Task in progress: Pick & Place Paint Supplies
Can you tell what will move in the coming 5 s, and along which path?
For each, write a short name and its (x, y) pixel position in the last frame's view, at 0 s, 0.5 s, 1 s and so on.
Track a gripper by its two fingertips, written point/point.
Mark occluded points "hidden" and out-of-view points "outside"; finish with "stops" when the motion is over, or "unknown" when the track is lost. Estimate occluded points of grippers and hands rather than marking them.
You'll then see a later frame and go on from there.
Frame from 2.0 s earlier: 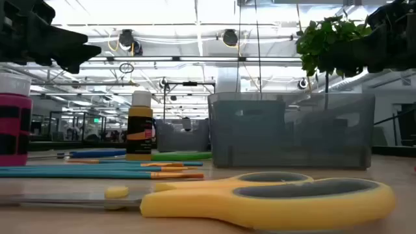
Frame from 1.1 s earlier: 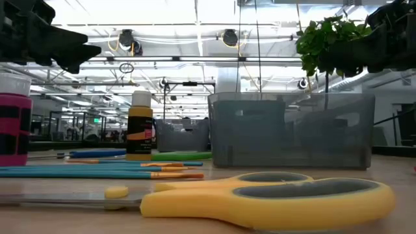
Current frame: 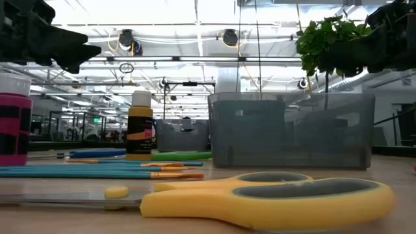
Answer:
robot's left gripper: (101, 49)/(87, 39) (101, 49)/(87, 39) (101, 49)/(87, 39) (101, 49)/(87, 39) (101, 49)/(87, 39) (101, 49)/(87, 39) (101, 37)/(86, 22) (106, 68)/(109, 53) (113, 110)/(122, 101) (107, 143)/(116, 143) (105, 157)/(114, 159)

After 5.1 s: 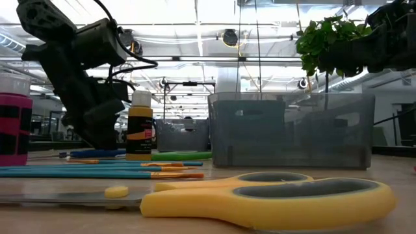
blue-handled scissors: (85, 155) (86, 154) (92, 140) hidden (161, 63) (175, 83) (186, 100) (186, 108) (185, 114) hidden hidden
robot's left gripper: (105, 158)/(113, 160) (108, 159)/(112, 160) (127, 135)/(130, 134) (151, 90)/(155, 89) (167, 54)/(172, 52) (183, 70)/(188, 67) (187, 94)/(192, 91) (186, 104)/(191, 102) (190, 105)/(195, 103) (190, 105)/(198, 102) (192, 87)/(202, 82)

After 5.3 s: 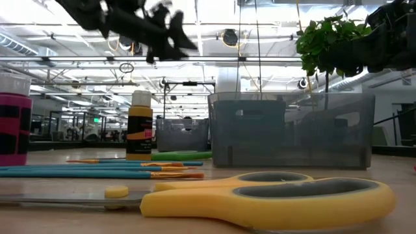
yellow paint bottle: (140, 127) (140, 127) (140, 127) (140, 127) (140, 127) (140, 127) (140, 127) (140, 127) (141, 127) (143, 127) (147, 118)
robot's left gripper: (189, 54)/(197, 46) (178, 33)/(180, 21) (180, 73)/(177, 59) (130, 103)/(121, 90) (118, 122)/(110, 110) (114, 142)/(104, 137) (131, 136)/(118, 133) (142, 133)/(127, 130) (152, 140)/(136, 139) (156, 134)/(143, 134) (157, 128)/(148, 128)

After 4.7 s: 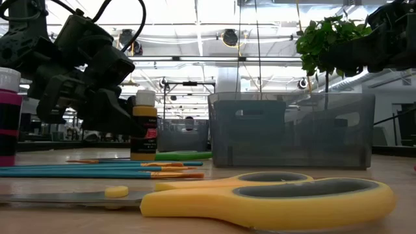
yellow paint bottle: (144, 126) (152, 104) (162, 77) (170, 67) (180, 66) (179, 75) (183, 69) (183, 69) (184, 76) stops
robot's left gripper: (154, 133)/(146, 133) (161, 116)/(154, 115) (171, 75)/(169, 69) (176, 71)/(176, 65) (185, 72)/(187, 67) (183, 80)/(185, 77) (187, 72)/(189, 69) (187, 76)/(188, 74) (188, 80)/(190, 78) (189, 78)/(191, 76) (190, 77)/(192, 74)
robot's right gripper: (329, 69)/(321, 74) (329, 69)/(321, 74) (329, 69)/(321, 74) (329, 69)/(321, 74) (328, 53)/(320, 63) (306, 14)/(303, 31) (222, 7)/(231, 20) (180, 39)/(191, 52) (180, 55)/(189, 63) (183, 58)/(189, 63) (184, 57)/(184, 57)

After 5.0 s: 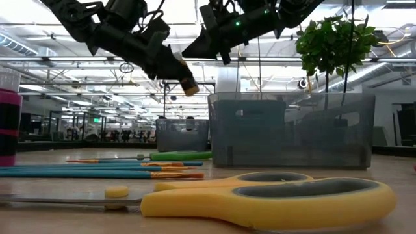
yellow paint bottle: (185, 75) (173, 119) (166, 146) (166, 145) (169, 129) (174, 89) (182, 60) (167, 78) (169, 86) (174, 88) (177, 73)
robot's left gripper: (190, 77)/(192, 74) (184, 88)/(184, 88) (163, 120)/(161, 120) (158, 152)/(152, 156) (149, 154)/(147, 156) (162, 102)/(160, 100) (171, 76)/(168, 74) (151, 89)/(149, 87) (159, 103)/(157, 102) (158, 102)/(156, 100) (157, 101)/(155, 98)
robot's right gripper: (184, 57)/(184, 57) (183, 58)/(186, 60) (182, 60)/(186, 63) (182, 60)/(186, 63) (182, 60)/(186, 63) (179, 58)/(184, 63) (182, 63)/(187, 71) (184, 56)/(189, 65) (175, 88)/(179, 92) (179, 107)/(183, 108) (175, 102)/(177, 103)

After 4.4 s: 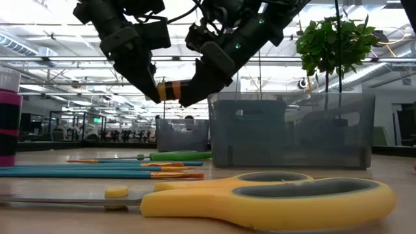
yellow paint bottle: (174, 90) (176, 76) (179, 62) (190, 42) (229, 7) (238, 4) (239, 2) (227, 19) (214, 35) (202, 52) (202, 56)
robot's left gripper: (159, 102)/(158, 100) (157, 101)/(155, 98) (164, 78)/(160, 68) (163, 9)/outside (161, 1)/outside outside outside outside (228, 15)/(231, 9) (211, 55)/(212, 52) (213, 61)/(215, 58)
robot's right gripper: (179, 107)/(183, 108) (175, 102)/(177, 103) (181, 89)/(183, 91) (196, 56)/(198, 59) (229, 18)/(230, 23) (231, 13)/(232, 18) (231, 11)/(232, 16) (231, 10)/(232, 15) (229, 23)/(231, 30) (216, 29)/(222, 38) (196, 43)/(202, 51)

